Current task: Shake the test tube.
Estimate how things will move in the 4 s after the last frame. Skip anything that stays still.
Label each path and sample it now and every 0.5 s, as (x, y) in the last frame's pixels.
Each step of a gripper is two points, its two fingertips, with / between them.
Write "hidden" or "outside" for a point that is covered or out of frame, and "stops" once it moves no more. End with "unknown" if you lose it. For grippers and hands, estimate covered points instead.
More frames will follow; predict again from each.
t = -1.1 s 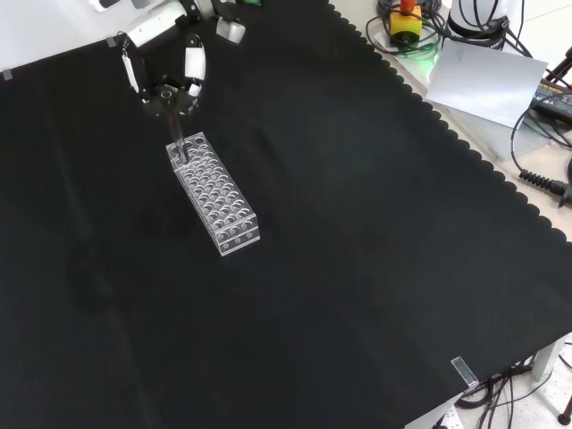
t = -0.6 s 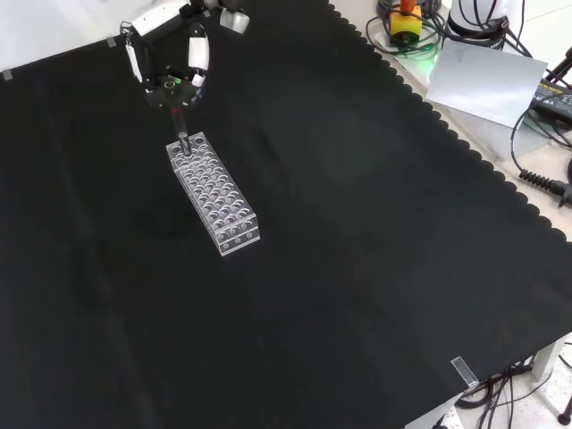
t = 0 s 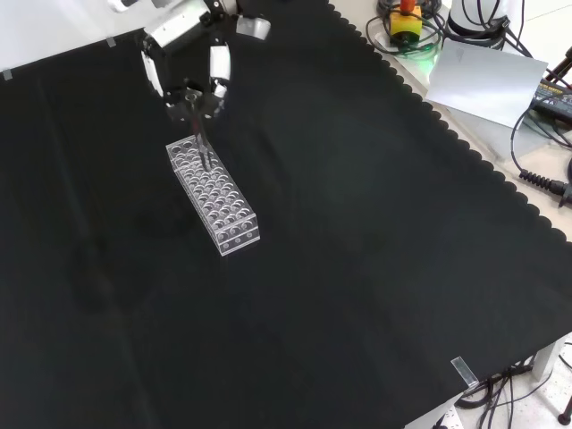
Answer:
clear glass test tube: (199, 133) (204, 127) (193, 87) (185, 49) (187, 46) (206, 88) (220, 118) (208, 94) (190, 50)
black and white robot gripper: (189, 114)/(201, 112) (194, 108)/(206, 105) (183, 66)/(196, 64) (176, 29)/(188, 28) (177, 27)/(189, 25) (196, 68)/(209, 66) (210, 98)/(223, 95) (199, 75)/(211, 72) (181, 31)/(194, 30)

